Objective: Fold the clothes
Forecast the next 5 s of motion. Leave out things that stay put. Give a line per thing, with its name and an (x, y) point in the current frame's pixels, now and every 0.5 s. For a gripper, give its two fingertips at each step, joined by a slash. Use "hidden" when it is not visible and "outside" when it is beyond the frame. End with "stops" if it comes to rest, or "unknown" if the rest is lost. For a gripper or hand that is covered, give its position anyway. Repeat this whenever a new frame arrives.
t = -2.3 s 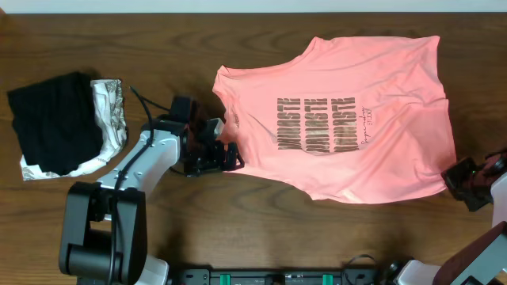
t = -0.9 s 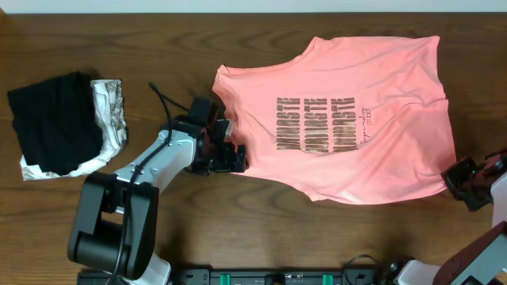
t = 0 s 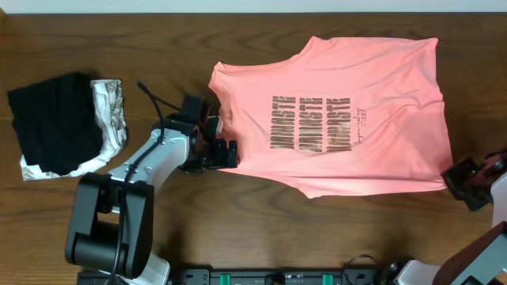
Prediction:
pink sleeveless shirt: (344, 120) (344, 120) (344, 120) (344, 120) (344, 120) (344, 120) (340, 120) (336, 120) (332, 120) (327, 123) (323, 109)
robot's left gripper: (206, 164)/(238, 162) (213, 164)/(244, 159) (201, 144)/(233, 139) (198, 158)/(230, 151) (209, 162)/(232, 156) (215, 161)/(226, 158) (220, 161)/(221, 161) (201, 145)/(202, 145) (198, 159)/(199, 159) (197, 167)/(197, 166) (190, 140)/(191, 140)
robot's right gripper: (448, 184)/(448, 184) (448, 184)/(448, 184) (448, 184)/(448, 184) (448, 184)/(448, 184) (448, 184)/(448, 184) (448, 184)/(448, 184) (448, 184)/(448, 184) (447, 185)/(447, 185) (443, 190)/(443, 190) (449, 186)/(449, 186) (457, 148)/(457, 148)

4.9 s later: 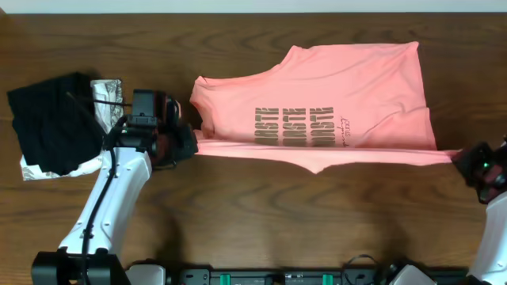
robot's left gripper: (191, 144)/(192, 144) (189, 134)/(190, 134) (193, 138)/(194, 138) (191, 136)/(192, 135) (191, 129)/(191, 128) (190, 132)/(194, 131) (187, 136)/(196, 132) (184, 139)/(202, 131) (182, 129)/(212, 117) (201, 140)/(231, 130) (235, 144)/(266, 147)
robot's right gripper: (462, 154)/(462, 154) (430, 123)/(430, 123) (431, 111)/(431, 111) (422, 101)/(422, 101) (416, 90)/(416, 90) (409, 104)/(411, 106) (405, 97)/(423, 112) (420, 122)/(420, 122) (409, 135)/(409, 135) (402, 159)/(403, 159) (409, 165)/(411, 167)

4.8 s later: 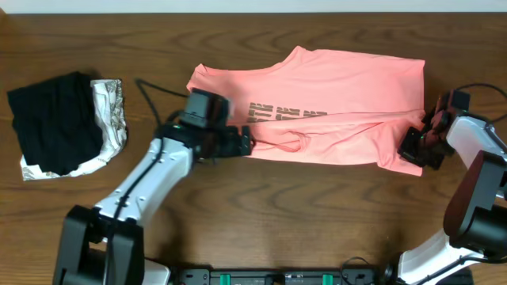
pink sleeveless shirt: (318, 110) (333, 120) (333, 120) (331, 123) (323, 136) (319, 145) stops
robot's left gripper: (226, 145)/(257, 144) (229, 140)/(260, 143) (230, 134)/(259, 137) (219, 137)/(243, 137) (210, 160)/(235, 160) (205, 172)/(236, 172) (207, 147)/(241, 149) (198, 101)/(234, 101) (194, 93)/(226, 90) (196, 99)/(227, 95) (196, 99)/(227, 96)
robot's right gripper: (402, 159)/(404, 160) (421, 171)/(423, 173) (421, 171)/(422, 172) (422, 173)/(422, 173) (417, 185)/(419, 186) (414, 194)/(416, 196) (426, 161)/(432, 166) (435, 103)/(457, 116) (433, 76)/(464, 89) (419, 82)/(447, 95) (416, 82)/(443, 95)

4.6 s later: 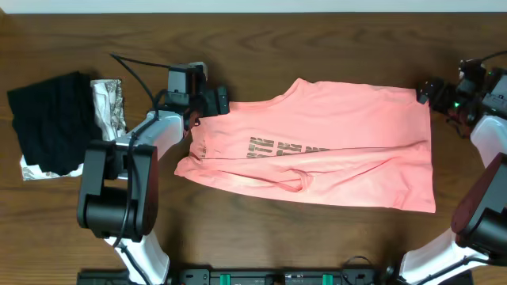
robot's left gripper: (197, 100)/(228, 96) (194, 98)/(225, 95) (192, 99)/(224, 97) (201, 99)/(215, 98) (206, 101)/(209, 101) (207, 102)/(209, 102) (207, 103)/(209, 103) (207, 104)/(208, 104) (204, 111)/(204, 111) (201, 131)/(202, 131) (194, 136)/(195, 136)
robot's right gripper: (417, 83)/(444, 96) (416, 83)/(443, 95) (415, 85)/(441, 97) (428, 92)/(435, 95) (418, 96)/(433, 104) (422, 94)/(431, 99) (419, 91)/(431, 97) (419, 98)/(419, 98) (430, 90)/(430, 90) (426, 105)/(426, 105) (423, 118)/(423, 118)

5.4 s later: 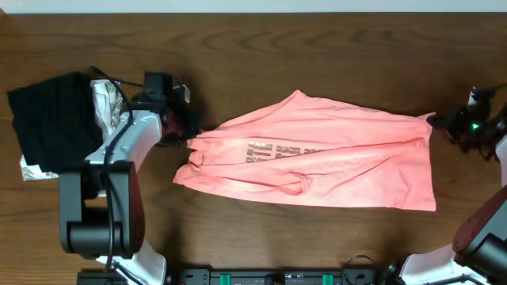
pink sleeveless shirt: (318, 155) (316, 158) (314, 163) (312, 169) (310, 170) stops
robot's left gripper: (197, 128)/(198, 128) (199, 130)/(199, 130) (195, 139)/(196, 139) (195, 141)/(195, 141) (195, 141)/(195, 141) (186, 143)/(187, 143) stops
robot's right gripper: (429, 119)/(429, 119) (424, 128)/(424, 128) (446, 152)/(446, 152) (449, 161)/(449, 161) (443, 172)/(443, 172) (435, 185)/(435, 185) (435, 185)/(436, 187) (427, 174)/(431, 182) (366, 125)/(381, 126) (319, 135)/(331, 125) (309, 145)/(318, 135)

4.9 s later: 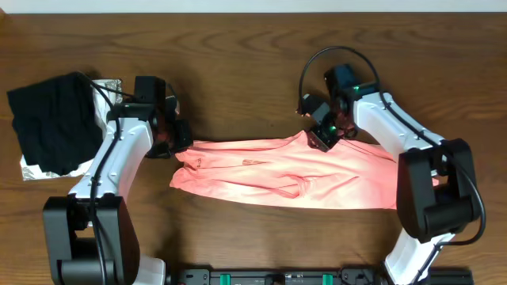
robot's right gripper: (309, 145)/(319, 135) (309, 146)/(318, 138) (312, 147)/(312, 147) (312, 145)/(312, 145) (308, 159)/(308, 159) (303, 176)/(303, 176) (308, 187)/(310, 185) (311, 159)/(311, 159) (297, 164)/(299, 163) (289, 182)/(292, 179) (296, 164)/(296, 164)

